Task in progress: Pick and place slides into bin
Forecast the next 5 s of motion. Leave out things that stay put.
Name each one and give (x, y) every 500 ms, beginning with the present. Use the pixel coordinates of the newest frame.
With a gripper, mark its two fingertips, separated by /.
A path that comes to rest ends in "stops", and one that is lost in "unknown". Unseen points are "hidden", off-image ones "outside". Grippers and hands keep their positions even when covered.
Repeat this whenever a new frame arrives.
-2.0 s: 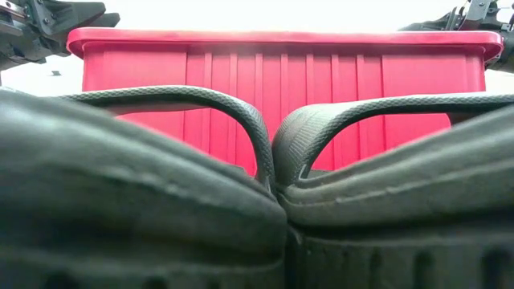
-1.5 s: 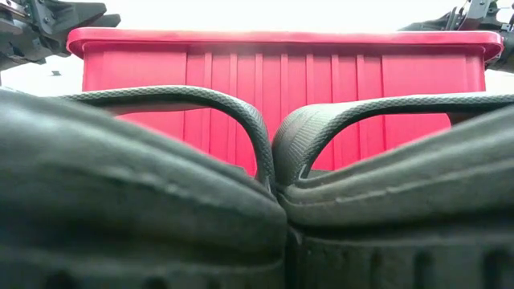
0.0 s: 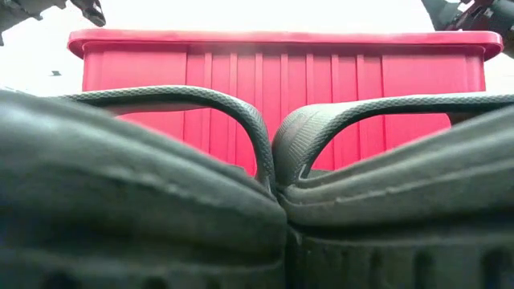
left gripper: outside outside outside outside outside outside outside (44, 108)/(4, 116) (39, 132)/(5, 136) (30, 130)/(7, 134) (22, 119)/(5, 123)

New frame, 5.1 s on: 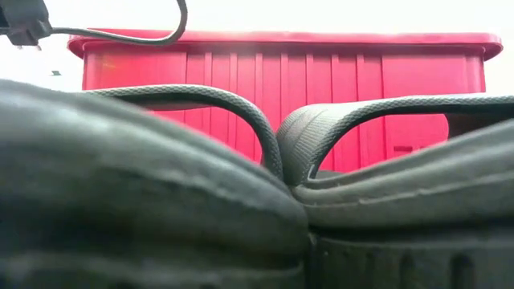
black slide sandal: (146, 192) (158, 186) (162, 183) stops
black slide sandal: (407, 198) (416, 199) stops
pink slide sandal: hidden hidden hidden (34, 29) hidden hidden hidden hidden (181, 5) hidden hidden
left gripper: (20, 116)/(4, 120) outside outside outside outside outside outside outside outside (210, 68)/(199, 68) (206, 87)/(194, 87)

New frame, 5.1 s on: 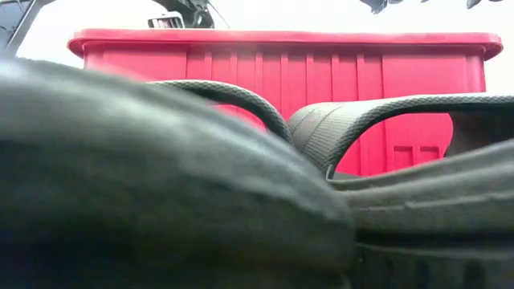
left gripper: (205, 92)/(193, 92) (199, 108)/(187, 108) (194, 120)/(178, 120) (202, 128)/(161, 128) (202, 128)/(161, 128) (207, 120)/(165, 120) (223, 93)/(181, 93) (234, 56)/(193, 56) outside outside outside

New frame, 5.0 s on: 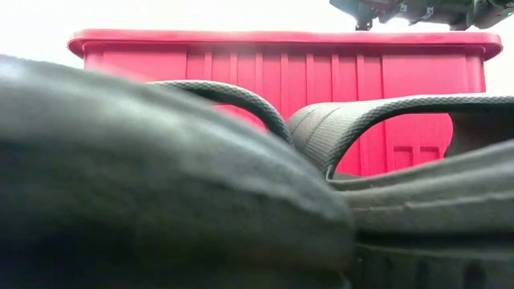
left gripper: outside outside (72, 84)/(16, 82) (71, 100)/(8, 108) (66, 125)/(8, 130) (51, 132)/(13, 136) (40, 124)/(16, 128) outside outside outside outside

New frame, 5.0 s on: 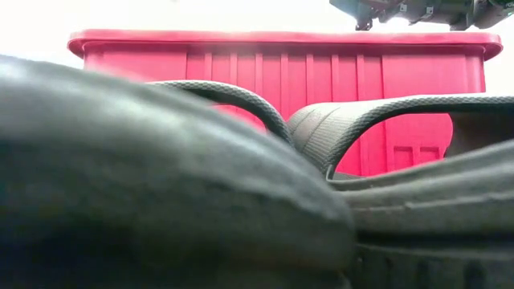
red plastic bin: (284, 116) (284, 116) (284, 116) (284, 116) (284, 116) (284, 116) (281, 115) (270, 112) stops
left gripper: outside (187, 12)/(181, 10) (196, 60)/(187, 59) (205, 108)/(193, 108) (187, 120)/(172, 120) (186, 124)/(157, 124) (186, 120)/(143, 120) (165, 104)/(121, 104) (169, 100)/(124, 100) (173, 107)/(129, 107) (177, 112)/(133, 112)

